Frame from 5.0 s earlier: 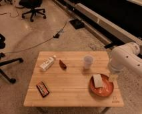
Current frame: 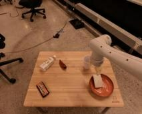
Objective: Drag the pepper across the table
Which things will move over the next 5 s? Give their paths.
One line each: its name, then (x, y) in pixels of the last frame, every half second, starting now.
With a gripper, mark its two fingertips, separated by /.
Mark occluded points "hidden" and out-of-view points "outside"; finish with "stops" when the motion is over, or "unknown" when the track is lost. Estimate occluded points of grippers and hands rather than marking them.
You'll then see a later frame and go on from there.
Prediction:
robot's right gripper: (97, 74)/(88, 65) (95, 74)/(86, 65) (93, 73)/(84, 66) (92, 72)/(82, 66) (92, 72)/(81, 67) (91, 71)/(80, 67) (91, 70)/(79, 67) (91, 69)/(79, 67) (90, 68)/(78, 67) (90, 67)/(78, 67) (90, 66)/(78, 68)

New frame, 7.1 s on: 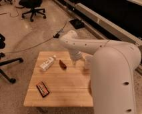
dark red pepper: (63, 65) (63, 65) (63, 65) (63, 65) (63, 65) (63, 65) (63, 65) (63, 65) (63, 65) (63, 65) (66, 67)
robot's right gripper: (85, 64)/(74, 69) (77, 67)/(66, 73) (74, 67)/(64, 73) (72, 66)/(62, 72) (72, 66)/(62, 71) (72, 65)/(63, 69) (71, 66)/(62, 70) (69, 68)/(61, 72) (67, 69)/(63, 71) (66, 69)/(66, 69) (70, 70)/(69, 71)

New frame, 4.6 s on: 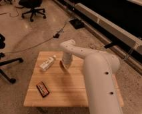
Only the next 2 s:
dark red pepper: (64, 65) (67, 67) (71, 69) (74, 70) (76, 71)
robot's right gripper: (67, 69)/(66, 70) (71, 71)/(70, 71) (76, 72)/(75, 73) (80, 74)/(79, 74) (84, 73)/(81, 75)

